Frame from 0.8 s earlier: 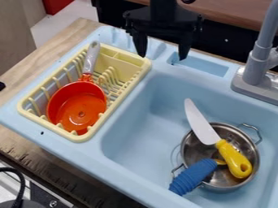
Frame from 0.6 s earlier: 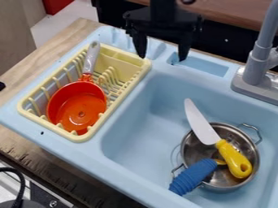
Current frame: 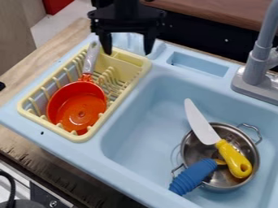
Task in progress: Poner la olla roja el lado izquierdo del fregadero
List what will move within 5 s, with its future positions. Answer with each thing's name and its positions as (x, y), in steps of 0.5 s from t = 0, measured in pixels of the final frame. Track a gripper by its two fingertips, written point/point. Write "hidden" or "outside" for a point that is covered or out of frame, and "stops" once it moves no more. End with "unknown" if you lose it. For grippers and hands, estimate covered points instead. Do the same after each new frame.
red pot with gray handle: (79, 99) (79, 99) (79, 99) (78, 99) (75, 96) (73, 94) (68, 84) (93, 58) (148, 49) (178, 55) (197, 58)
black robot gripper: (109, 54)/(148, 54) (79, 66)/(117, 60) (72, 83)/(107, 69) (77, 96)/(107, 81) (83, 93)/(105, 82) (90, 90)/(103, 84) (91, 80)/(100, 77) (114, 53)/(120, 49) (158, 45)/(161, 41) (183, 51)/(186, 46) (201, 54)/(203, 49)

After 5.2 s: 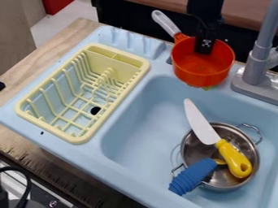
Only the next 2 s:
black robot gripper: (203, 54)/(205, 49) (201, 58)/(206, 45) (200, 49)/(209, 31) (187, 40)/(208, 27) (171, 39)/(203, 30)

